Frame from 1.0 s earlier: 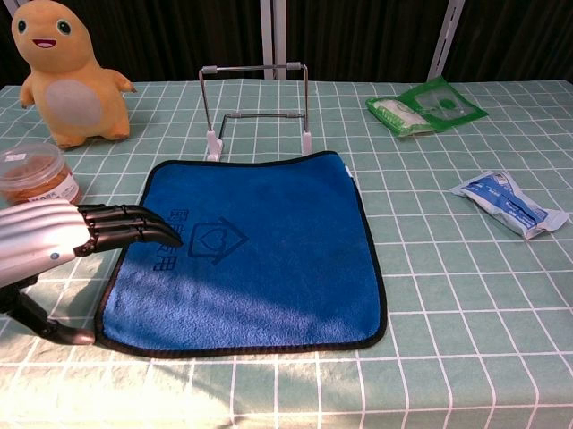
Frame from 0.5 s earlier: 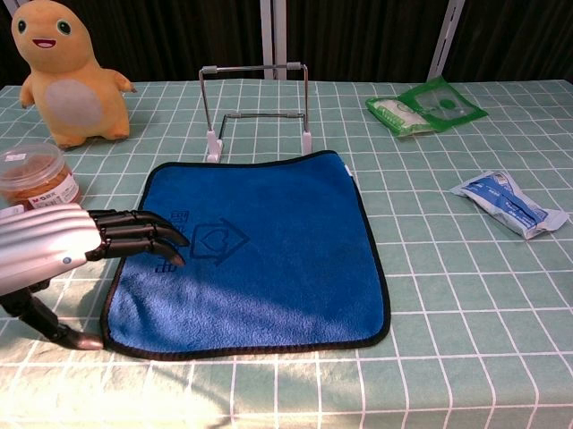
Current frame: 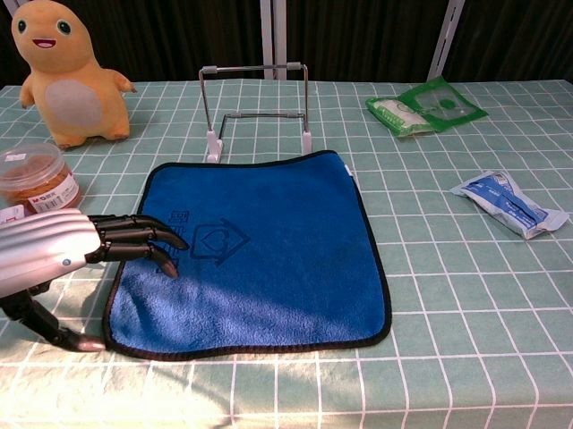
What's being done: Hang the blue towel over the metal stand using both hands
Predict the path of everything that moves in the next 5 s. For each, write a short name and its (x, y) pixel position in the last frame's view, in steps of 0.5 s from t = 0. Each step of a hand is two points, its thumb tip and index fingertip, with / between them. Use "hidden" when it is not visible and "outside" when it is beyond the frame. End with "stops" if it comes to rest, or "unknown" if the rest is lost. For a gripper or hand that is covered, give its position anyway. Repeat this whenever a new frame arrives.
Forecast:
blue towel with grey back: (252, 256) (259, 253) (258, 253) (265, 245) (267, 227) (258, 213) (254, 206) (250, 199) (247, 166) (248, 119) (245, 91)
left robot hand: (106, 345)/(176, 275) (132, 313)/(182, 274) (132, 306)/(156, 284) (149, 253)/(157, 239) (165, 182)/(173, 163) (178, 141)/(184, 120) (183, 131)/(187, 110) (178, 126)/(179, 106) (158, 89)/(161, 70) (137, 43)/(145, 25) outside
right robot hand: outside outside outside outside outside (444, 323)/(399, 209) (387, 308)/(362, 223) (375, 276)/(368, 246) (381, 199)/(382, 180) (372, 99)/(372, 80) (345, 48)/(346, 24)

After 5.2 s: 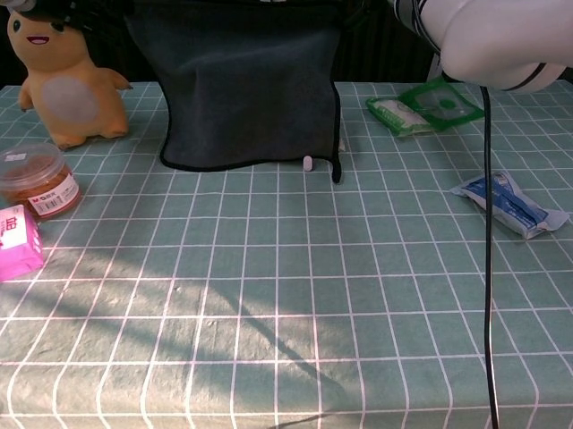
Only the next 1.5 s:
blue towel with grey back: (244, 82) (249, 117) stops
orange plush toy: (67, 76) (39, 86) stops
right robot hand: (336, 31)/(337, 5) (324, 49)/(339, 3) (335, 42)/(354, 0) outside

